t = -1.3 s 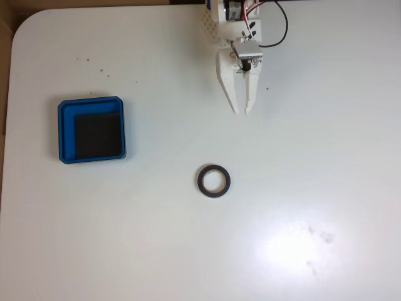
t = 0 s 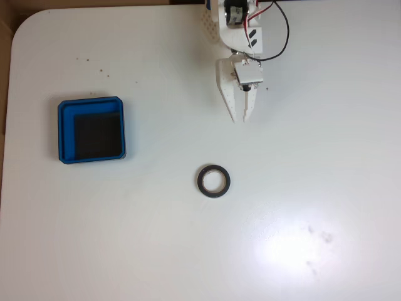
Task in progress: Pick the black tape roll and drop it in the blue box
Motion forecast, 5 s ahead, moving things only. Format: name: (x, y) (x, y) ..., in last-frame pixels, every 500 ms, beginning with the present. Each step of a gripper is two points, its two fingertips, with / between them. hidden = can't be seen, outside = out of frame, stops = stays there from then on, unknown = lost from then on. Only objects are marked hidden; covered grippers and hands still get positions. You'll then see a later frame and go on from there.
gripper: (246, 123)/(246, 123) (249, 137)/(249, 137) (227, 160)/(226, 160) (217, 173)/(215, 173) (223, 175)/(219, 178) (226, 182)/(222, 185) (226, 182)/(221, 187) (229, 181)/(223, 188) (229, 184)/(223, 191) (227, 188)/(221, 196) (223, 187)/(216, 196)

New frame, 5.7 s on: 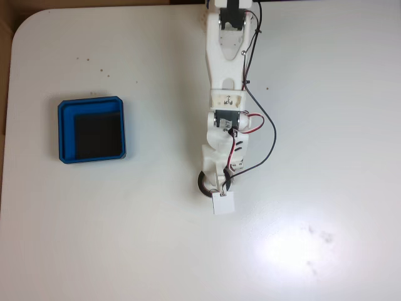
black tape roll: (214, 181) (214, 181) (214, 181) (206, 182) (167, 168) (132, 153) (101, 138) (76, 127) (81, 129) (83, 130) (88, 135)
gripper: (223, 186)/(215, 196) (223, 184)/(216, 194) (223, 184)/(216, 194) (223, 183)/(223, 183) (215, 175)/(215, 175) (133, 162)/(133, 162) (93, 146)/(92, 146) (91, 140)/(90, 140) (95, 141)/(94, 141) (95, 141)/(92, 141) (95, 141)/(89, 141)

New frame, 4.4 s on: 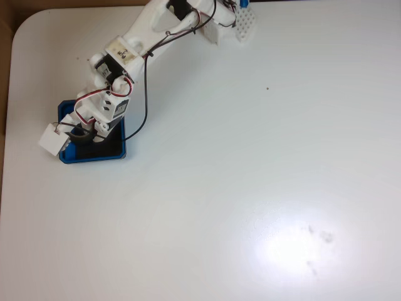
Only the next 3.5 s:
black tape roll: (81, 129) (87, 134) (92, 139) (95, 142) stops
gripper: (95, 141)/(94, 141) (95, 141)/(89, 141) (95, 141)/(84, 141) (101, 119)/(90, 118) (131, 93)/(123, 88) (148, 92)/(141, 86) (215, 119)/(209, 117) (240, 120)/(236, 119)

